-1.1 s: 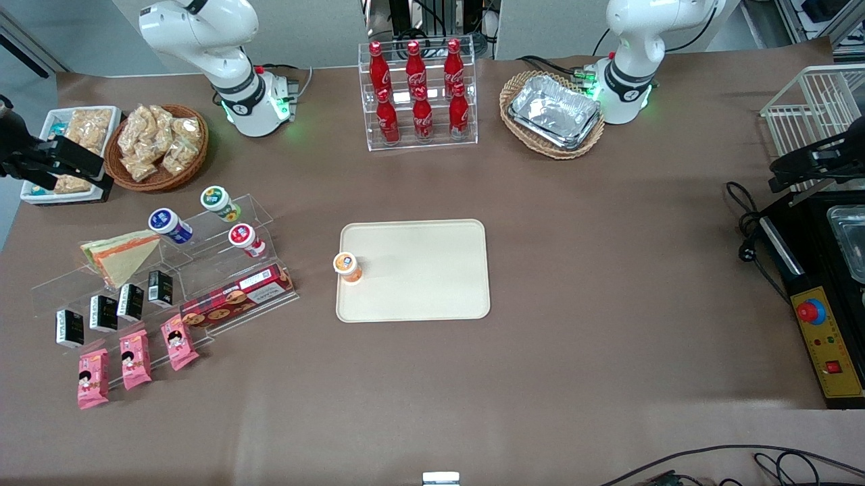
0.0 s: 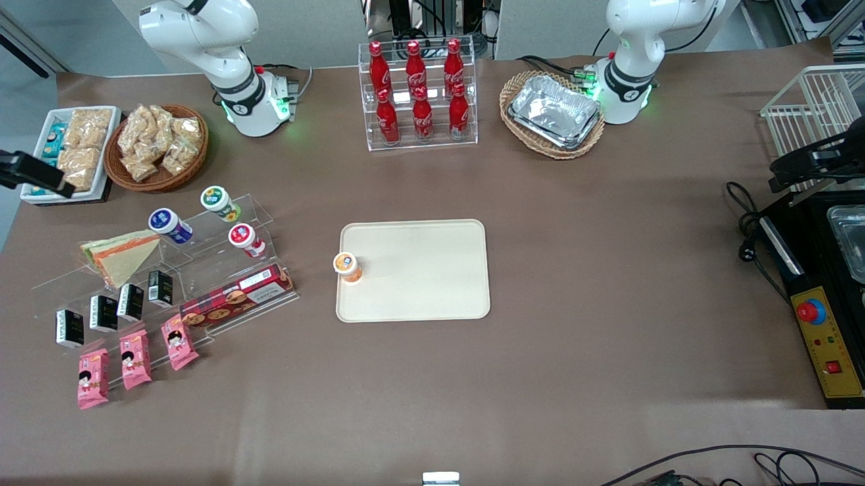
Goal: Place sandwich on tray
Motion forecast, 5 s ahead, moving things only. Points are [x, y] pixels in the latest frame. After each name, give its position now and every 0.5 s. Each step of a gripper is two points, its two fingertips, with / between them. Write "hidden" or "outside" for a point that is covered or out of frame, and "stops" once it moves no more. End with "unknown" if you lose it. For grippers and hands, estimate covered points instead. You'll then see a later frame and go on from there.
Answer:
gripper: [23, 184]/[74, 192] [4, 189]/[48, 205] [39, 218]/[75, 239] [58, 230]/[90, 251] [68, 242]/[99, 262] [80, 259]/[109, 279] [89, 257]/[117, 278] [100, 261]/[115, 272] [103, 263]/[114, 269] [105, 261]/[112, 264] [99, 267]/[106, 270]

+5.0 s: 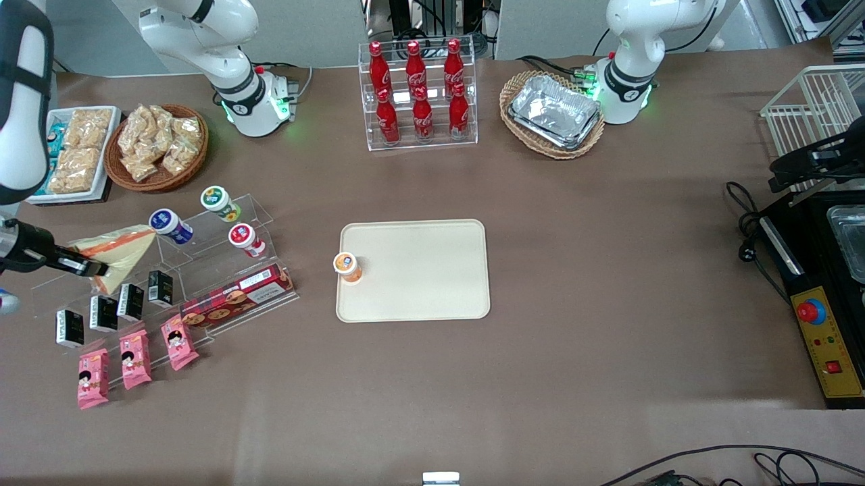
wrapped triangular sandwich: [115, 252] [203, 254] [285, 248] [368, 242] [409, 258] [416, 274] [419, 279] stops
gripper: [98, 266]/[105, 270] [177, 269]/[185, 273] [276, 245]/[282, 252] [350, 239]/[354, 246] [393, 259]/[395, 266] [398, 275]/[399, 282] [403, 278]/[405, 287] [404, 268]/[407, 298] [400, 262]/[404, 297] [378, 235]/[389, 273] [331, 196]/[353, 233]

